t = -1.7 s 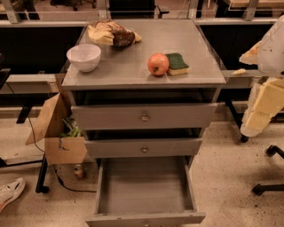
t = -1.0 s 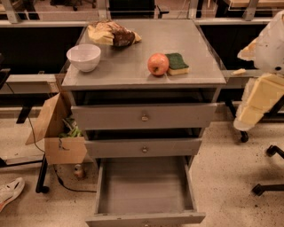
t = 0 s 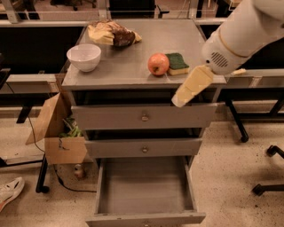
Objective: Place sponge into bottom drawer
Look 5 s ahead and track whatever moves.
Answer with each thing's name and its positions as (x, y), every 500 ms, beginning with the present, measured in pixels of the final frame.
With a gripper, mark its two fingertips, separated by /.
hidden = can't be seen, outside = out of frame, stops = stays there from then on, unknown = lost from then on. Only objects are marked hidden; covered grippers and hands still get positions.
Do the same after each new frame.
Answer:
robot gripper with yellow fingers: (176, 104)/(208, 47) (165, 98)/(198, 46) (162, 97)/(197, 47) (165, 86)/(198, 42) (164, 76)/(196, 40) (162, 70)/(193, 40) (164, 72)/(193, 44) (164, 72)/(193, 47) (163, 70)/(188, 48) (162, 68)/(184, 52) (165, 68)/(183, 56)

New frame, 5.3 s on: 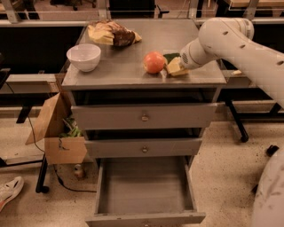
green and yellow sponge: (176, 64) (185, 59) (197, 55) (202, 72) (190, 96) (187, 106) (179, 115) (161, 145) (154, 157) (151, 159) (143, 163)
robot gripper with yellow fingers: (167, 68)/(182, 59) (177, 65)/(191, 54) (189, 63)/(202, 50) (195, 82)/(205, 67) (189, 106)/(193, 89) (187, 116)/(190, 99) (180, 125)/(182, 109) (162, 153)/(163, 140) (155, 164)/(157, 152) (152, 167)/(153, 155) (143, 170)/(145, 159)

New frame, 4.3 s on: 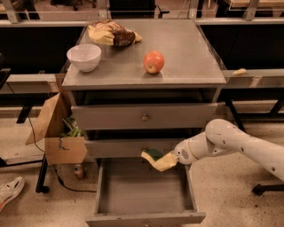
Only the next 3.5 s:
green and yellow sponge: (154, 158) (146, 161) (138, 165) (132, 170) (135, 175) (138, 179) (141, 181) (141, 182)
robot gripper with yellow fingers: (155, 166)/(156, 154) (146, 169)/(148, 157) (138, 171)/(140, 161) (131, 175)/(134, 166) (132, 179)/(136, 171) (135, 182)/(139, 175) (136, 184)/(142, 177) (137, 185)/(142, 178)

